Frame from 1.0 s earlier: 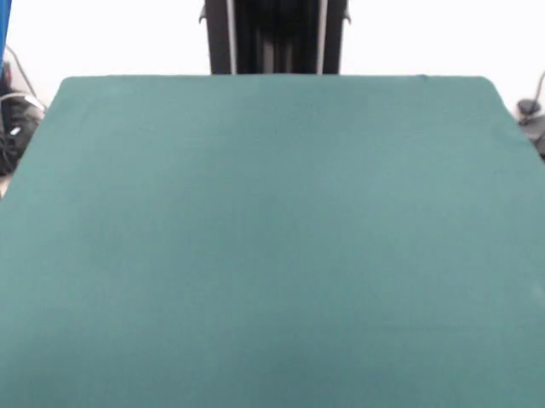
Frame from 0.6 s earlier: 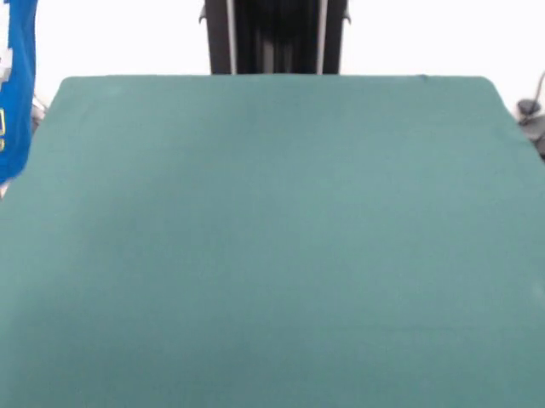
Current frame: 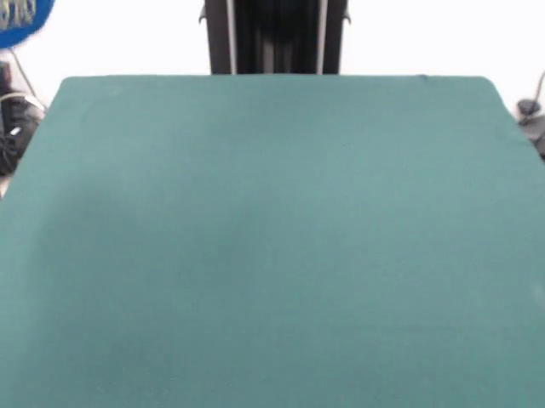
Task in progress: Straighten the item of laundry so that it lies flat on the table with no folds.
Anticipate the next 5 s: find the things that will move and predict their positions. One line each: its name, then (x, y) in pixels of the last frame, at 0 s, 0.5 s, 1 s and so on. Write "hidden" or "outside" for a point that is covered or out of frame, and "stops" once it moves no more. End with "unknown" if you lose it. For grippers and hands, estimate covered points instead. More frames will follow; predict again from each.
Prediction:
blue printed T-shirt: (19, 15) (59, 75) (184, 40) (289, 63) (295, 67) (299, 82) (305, 87) (368, 115) (359, 132) (352, 132) (247, 158)

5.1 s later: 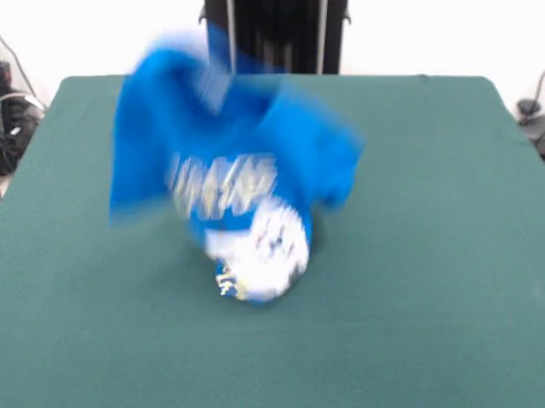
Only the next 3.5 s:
blue printed T-shirt: (234, 161) (211, 229) stops

